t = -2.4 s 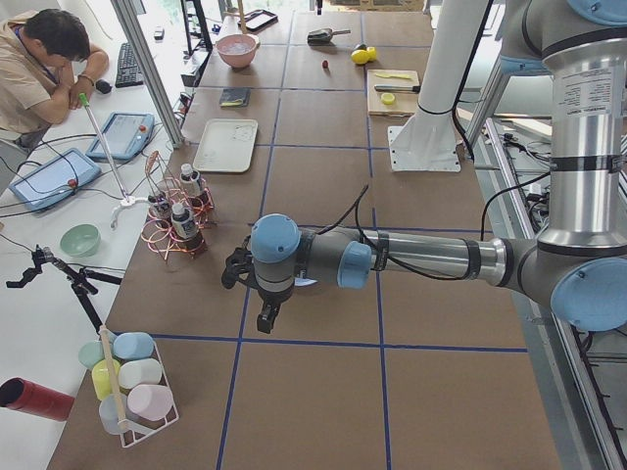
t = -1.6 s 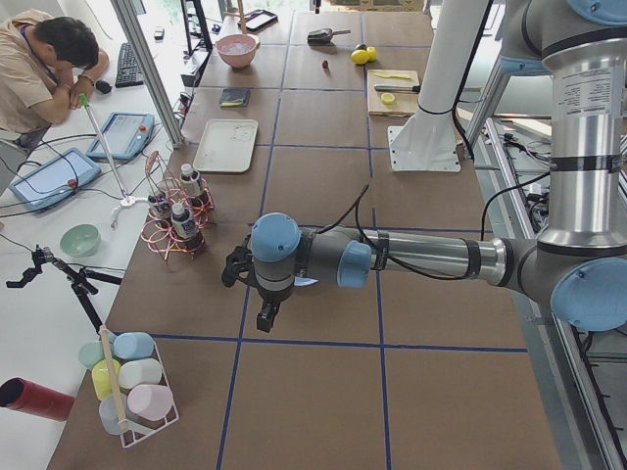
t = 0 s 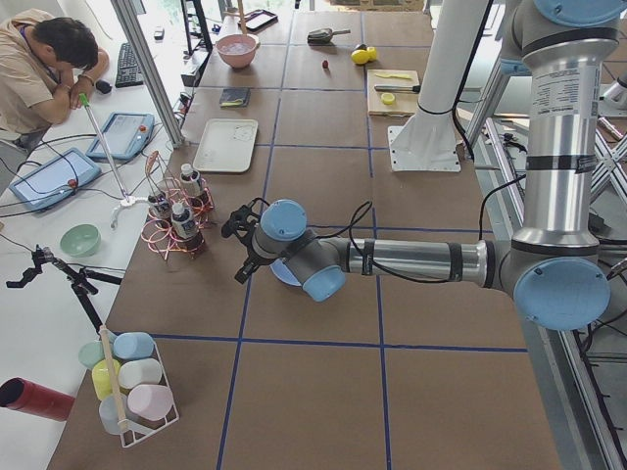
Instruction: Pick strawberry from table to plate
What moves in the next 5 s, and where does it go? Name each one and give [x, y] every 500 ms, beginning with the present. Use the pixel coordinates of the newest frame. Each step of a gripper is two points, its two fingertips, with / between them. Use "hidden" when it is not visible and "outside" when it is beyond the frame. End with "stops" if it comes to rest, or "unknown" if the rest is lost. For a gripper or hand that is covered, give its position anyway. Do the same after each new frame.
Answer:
blue plate: [299, 258] [299, 258] [299, 258] [299, 251] [298, 208] [302, 183] [309, 164] [315, 145] hidden hidden [315, 143]
robot's left gripper: [243, 275]/[264, 251] [269, 285]/[277, 268] [287, 291]/[293, 275] [293, 286]/[296, 277] [292, 244]/[292, 243] [285, 178]/[285, 177] [305, 160]/[305, 159] [310, 161]/[310, 159] [304, 168]/[307, 153] [259, 182]/[272, 165] [211, 251]/[228, 229]
robot's right gripper: [296, 12]/[295, 3] [296, 12]/[295, 4] [295, 12]/[295, 4] [295, 12]/[295, 4] [296, 12]/[295, 3] [296, 12]/[296, 4] [296, 12]/[296, 4] [296, 12]/[296, 4] [295, 11]/[295, 3] [295, 14]/[291, 6] [293, 31]/[288, 23]

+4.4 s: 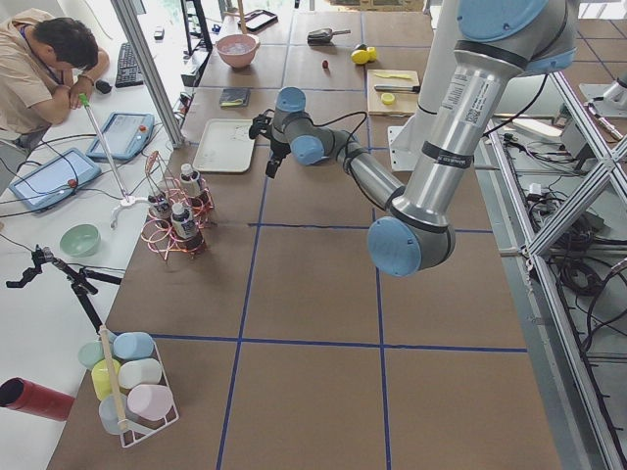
red strawberry: [325, 65] [325, 65] [325, 65] [325, 65] [325, 65] [325, 65] [325, 65] [325, 65] [311, 83] [310, 104] [312, 126]
robot's left gripper: [272, 177]/[283, 159] [217, 231]/[234, 211] [234, 314]/[248, 282] [252, 336]/[262, 301] stops
robot's right gripper: [295, 11]/[292, 3] [293, 29]/[288, 21] [294, 34]/[288, 26] [302, 45]/[297, 36] [315, 60]/[310, 51] [321, 67]/[316, 58] [324, 70]/[320, 63] [325, 71]/[323, 68] [310, 87]/[308, 84] [306, 117]/[305, 114] [313, 142]/[312, 137]

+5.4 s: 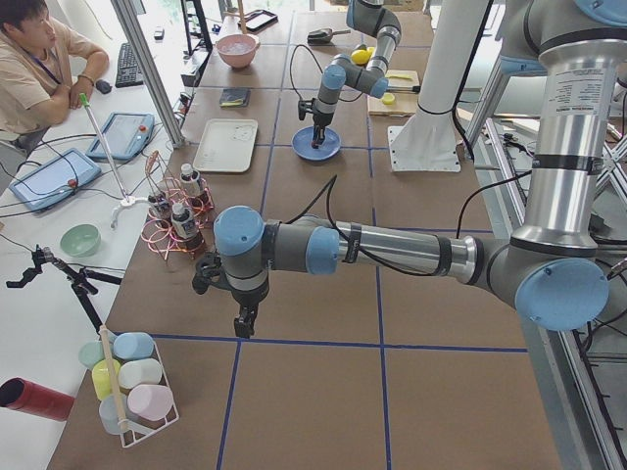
robot's left gripper: [249, 332]/[261, 297] [249, 331]/[261, 297] [249, 332]/[261, 297] [252, 334]/[263, 300] [258, 338]/[269, 303] [258, 335]/[269, 301] [258, 328]/[269, 294] [264, 330]/[274, 295] stops
robot's right gripper: [314, 149]/[313, 144] [313, 148]/[311, 137] [298, 121]/[296, 108] [283, 68]/[277, 57] [288, 20]/[281, 10] [306, 11]/[302, 1] [312, 12]/[309, 4] stops

